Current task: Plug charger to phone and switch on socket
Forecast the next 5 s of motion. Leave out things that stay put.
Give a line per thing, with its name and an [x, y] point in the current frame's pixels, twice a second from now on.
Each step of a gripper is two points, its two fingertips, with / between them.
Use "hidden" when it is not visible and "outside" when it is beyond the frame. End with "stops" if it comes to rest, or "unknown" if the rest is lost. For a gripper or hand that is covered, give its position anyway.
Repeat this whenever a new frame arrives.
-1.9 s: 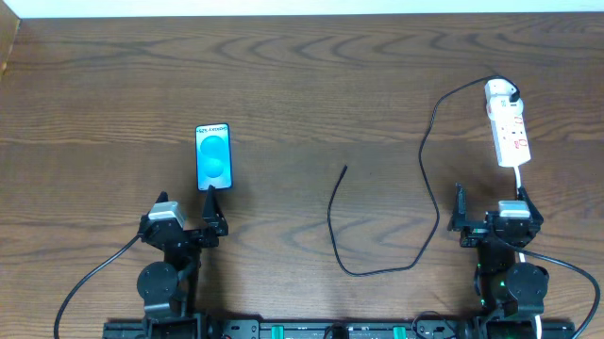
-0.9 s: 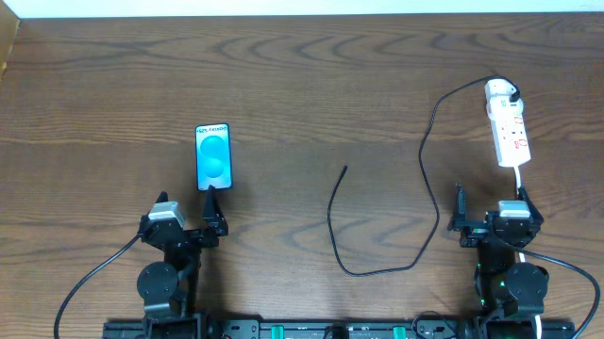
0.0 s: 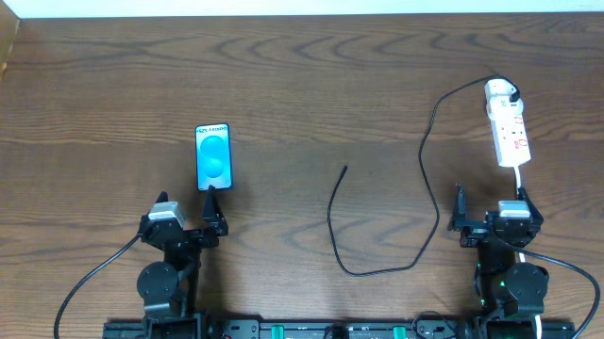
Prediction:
robot's left gripper: [170, 195]/[211, 188] [170, 195]/[211, 188] [170, 195]/[211, 188] [170, 195]/[211, 188] [170, 195]/[211, 188] [170, 195]/[211, 188] [170, 195]/[211, 188] [172, 194]/[214, 189] [177, 194]/[219, 191] [159, 170]/[206, 167] [154, 136]/[200, 125]

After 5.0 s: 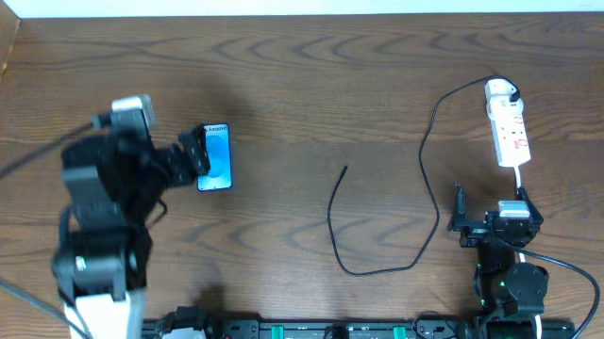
robot's left gripper: [154, 136]/[200, 125] [167, 133]/[208, 116] [168, 133]/[209, 115] [168, 133]/[209, 115] [174, 124]/[214, 106] [179, 119]/[222, 107] [179, 117]/[223, 108] [181, 127]/[225, 119] [191, 143]/[234, 137] [193, 144]/[235, 137] [191, 153]/[232, 145]

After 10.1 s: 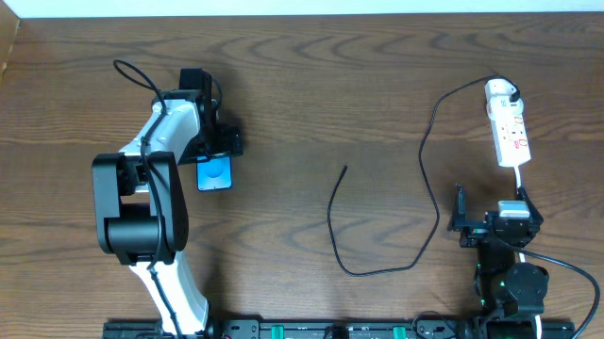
blue-screen smartphone: [213, 157] [213, 157] [215, 156] [216, 156] [216, 156] [219, 152] [222, 147] [245, 139] [284, 125] [291, 121] [291, 121]
robot's left gripper: [196, 161]/[235, 153] [196, 160]/[235, 153] [199, 160]/[233, 154] [201, 160]/[231, 154] [202, 159]/[231, 154] [202, 159]/[231, 154] [197, 152]/[227, 147] [239, 145]/[262, 129] [284, 136]/[289, 104] [289, 134]/[290, 98] [289, 134]/[290, 98]

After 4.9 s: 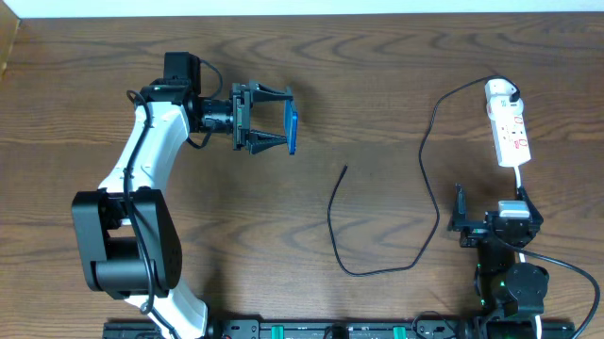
blue-screen smartphone: [291, 121] [291, 121] [291, 121] [291, 121] [291, 121] [284, 124] [273, 129] [273, 129] [262, 139] [240, 154] [228, 163]
robot's left gripper: [289, 134]/[290, 98] [289, 134]/[290, 98] [289, 134]/[290, 98] [289, 134]/[290, 98] [289, 134]/[290, 98] [284, 136]/[288, 103] [266, 142]/[276, 111] [269, 141]/[278, 110] [268, 146]/[278, 116] [226, 169]/[245, 144] [212, 170]/[234, 149]

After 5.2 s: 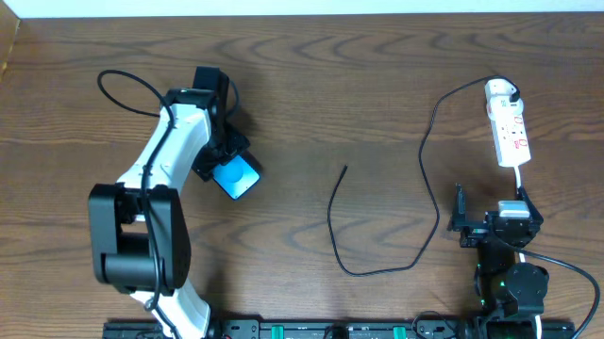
blue-screen smartphone: [226, 166] [230, 173] [232, 173] [235, 172] [239, 170] [240, 167] [240, 165] [239, 164] [237, 161] [234, 156] [234, 156]
robot's left gripper: [212, 175]/[235, 154] [218, 184]/[240, 164] [221, 184]/[243, 164] [222, 183]/[243, 163] [235, 186]/[240, 159] [244, 179]/[235, 153] [244, 178]/[232, 153] [244, 181]/[230, 150] [245, 178]/[230, 147] [237, 172]/[222, 139] [233, 163]/[220, 127]

